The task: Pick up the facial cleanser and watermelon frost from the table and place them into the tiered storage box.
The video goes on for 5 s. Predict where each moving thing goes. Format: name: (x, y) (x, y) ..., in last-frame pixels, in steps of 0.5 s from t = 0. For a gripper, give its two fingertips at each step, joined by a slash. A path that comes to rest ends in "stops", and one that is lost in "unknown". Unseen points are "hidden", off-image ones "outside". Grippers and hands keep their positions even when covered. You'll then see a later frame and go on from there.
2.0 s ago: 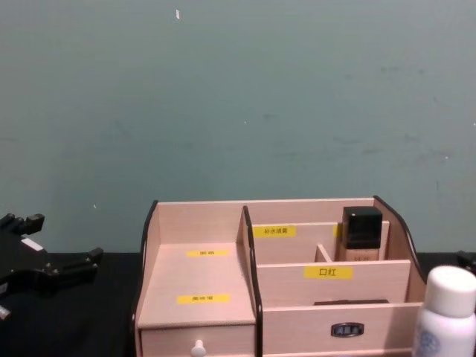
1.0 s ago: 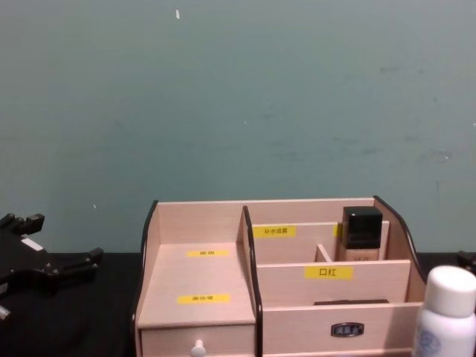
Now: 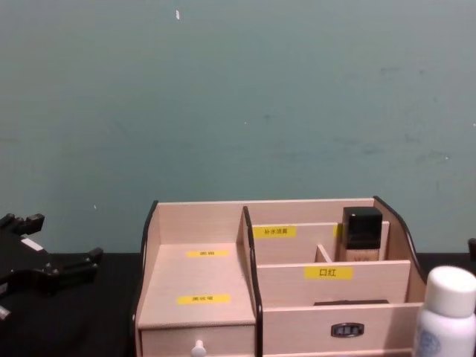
white spray bottle: (444, 354) (444, 354) (444, 354) (444, 354) (444, 354) (444, 354) (444, 354) (444, 354) (444, 354) (444, 354) (444, 341)
robot's right gripper: (475, 249)/outside outside outside outside outside (433, 348)/outside (415, 344)/(462, 304) (407, 346)/(453, 306) (410, 341)/(450, 307) (416, 335)/(444, 312) (415, 332)/(443, 310)

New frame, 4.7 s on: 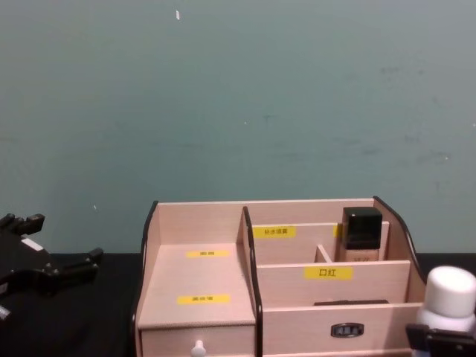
white spray bottle: (444, 354) (444, 332) (426, 284) (374, 214) (328, 190) (314, 185) (307, 184) (302, 187) (301, 191) (302, 198) (302, 212)
robot's right gripper: (416, 335)/(444, 312) (418, 322)/(446, 299) (409, 260)/(436, 238) (348, 192)/(377, 174) (304, 167)/(335, 152) (291, 163)/(321, 149) (285, 164)/(315, 150) (280, 168)/(310, 154) (280, 177)/(309, 164) (283, 178)/(312, 164) (281, 191)/(309, 178)

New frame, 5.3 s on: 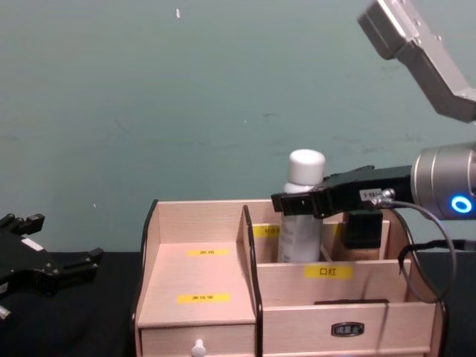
white spray bottle: (301, 222) (300, 224) (299, 229) (298, 234) stops
robot's right gripper: (280, 201)/(308, 188) (279, 204)/(307, 190) (274, 206)/(313, 187) (276, 183)/(324, 159) (317, 192)/(369, 164) (379, 325)/(435, 281) outside outside outside outside outside

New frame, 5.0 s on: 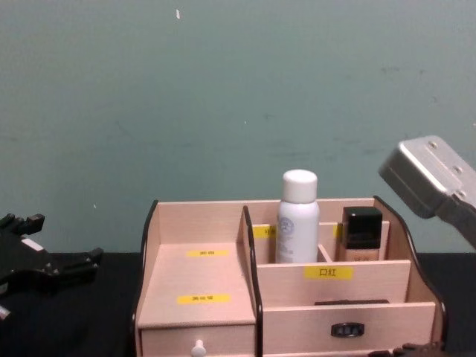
clear cream jar with blue lid: hidden hidden hidden hidden hidden hidden (271, 320) (239, 277) (223, 260) (217, 257) (213, 255)
robot's right gripper: outside outside outside outside outside outside/(355, 346) (251, 314)/(296, 275) (219, 269)/(259, 234) (203, 249)/(243, 220) (197, 248)/(236, 221) (193, 245)/(232, 221)

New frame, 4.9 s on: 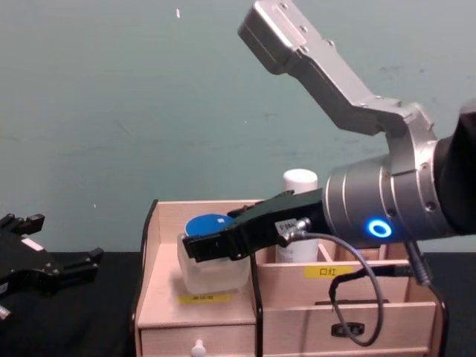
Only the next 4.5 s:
clear cream jar with blue lid: (213, 254) (213, 257) (212, 264) stops
robot's right gripper: (193, 245)/(233, 220) (193, 247)/(232, 223) (188, 251)/(237, 220) (194, 214)/(251, 185) (269, 146)/(330, 115) (362, 139)/(422, 112) (416, 152)/outside (436, 171)/outside (437, 193)/outside (436, 193)/outside

